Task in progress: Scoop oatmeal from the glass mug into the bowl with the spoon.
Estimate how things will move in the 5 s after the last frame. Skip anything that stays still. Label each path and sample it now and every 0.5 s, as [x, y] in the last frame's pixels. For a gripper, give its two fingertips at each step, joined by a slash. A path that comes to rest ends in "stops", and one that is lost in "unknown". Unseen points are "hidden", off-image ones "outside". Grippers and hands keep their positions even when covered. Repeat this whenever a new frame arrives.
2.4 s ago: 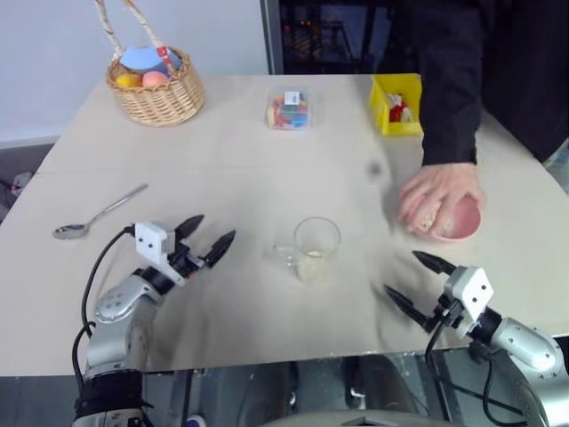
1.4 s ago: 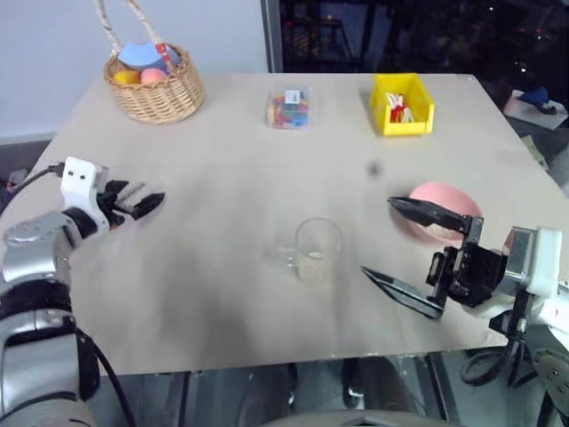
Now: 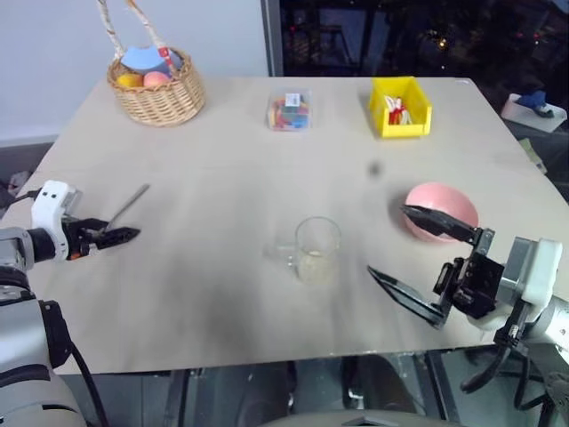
metal spoon: [108, 222] [116, 221] [125, 219] [252, 142] [303, 132] [319, 132] [340, 130] [345, 129] [343, 120] [341, 108] [336, 110]
glass mug: [314, 251] [314, 251] [314, 251] [314, 251] [314, 251] [314, 251] [314, 251] [314, 251] [302, 233] [287, 211] [281, 186]
left gripper: [109, 222]/[140, 231] [120, 219]/[138, 225] [132, 215]/[134, 218] [252, 142]/[254, 146] [297, 133]/[299, 138] [286, 133]/[300, 159] [251, 216]/[267, 238] [265, 242]/[275, 255] [262, 222]/[270, 231] [252, 195]/[259, 201] [248, 167]/[254, 170]
right gripper: [367, 266]/[400, 207] [367, 269]/[397, 211] [365, 272]/[395, 214] [341, 148]/[374, 123] [319, 117]/[335, 111] [330, 111]/[338, 109] [353, 110]/[360, 108] [359, 109]/[365, 107] [357, 98]/[364, 96] [355, 85]/[361, 83] [348, 86]/[354, 84]

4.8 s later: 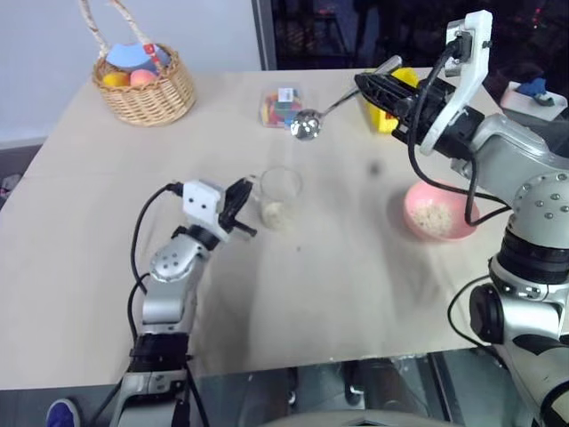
metal spoon: [340, 101] [334, 127] [332, 157] [349, 145] [359, 141] [362, 145] [375, 142] [396, 136] [437, 137] [489, 145] [483, 164]
glass mug: [277, 197] [296, 176] [320, 158] [328, 156] [336, 154] [343, 152] [349, 155] [351, 159] [363, 162] [383, 165] [380, 158]
left gripper: [246, 179]/[252, 183] [264, 155]/[269, 158] [290, 134]/[294, 138] [299, 134]/[303, 137] [307, 131]/[311, 134] [316, 126]/[321, 130] [322, 129]/[327, 133] [326, 133]/[330, 137] [340, 135]/[343, 138] [360, 133]/[364, 137] [355, 126]/[358, 130]
right gripper: [354, 77]/[360, 75] [342, 108]/[348, 105] [333, 144]/[338, 140] [356, 128]/[361, 125] [370, 124]/[375, 121] [372, 128]/[377, 125] [389, 125]/[394, 123] [415, 119]/[421, 116] [462, 121]/[468, 118] [520, 131]/[525, 127] [499, 149]/[505, 146]

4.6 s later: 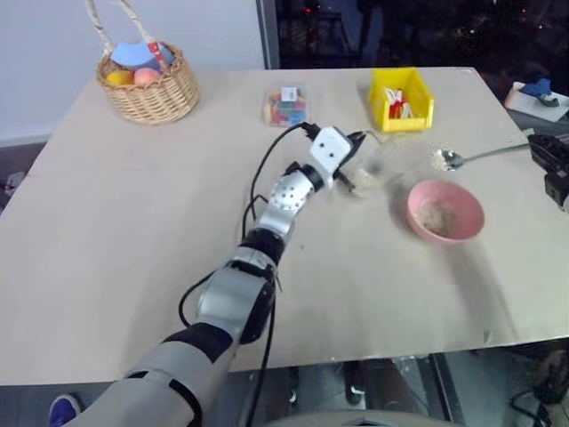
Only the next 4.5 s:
metal spoon: [492, 152] [481, 167] [453, 130] [378, 137] [315, 166] [278, 177] [240, 187] [234, 190] stops
glass mug: [388, 164] [378, 156] [355, 156] [331, 161] [303, 170] [267, 181] [230, 193] [223, 195] stops
left gripper: [363, 132]/[366, 135] [353, 125]/[356, 128] [327, 129]/[331, 132] [301, 138]/[306, 141] [272, 152]/[277, 154] [235, 169]/[240, 171] [198, 187]/[203, 187] [192, 202]/[201, 204] [196, 218]/[211, 224] [201, 233]/[222, 243]
right gripper: [527, 139]/[532, 135] [492, 152]/[499, 149] [467, 110]/[474, 106] [396, 108]/[409, 101] [358, 154]/[376, 138] [363, 197]/[384, 169] [369, 240]/[392, 200] [386, 258]/[410, 219] [413, 277]/[438, 240] [439, 295]/[465, 262]

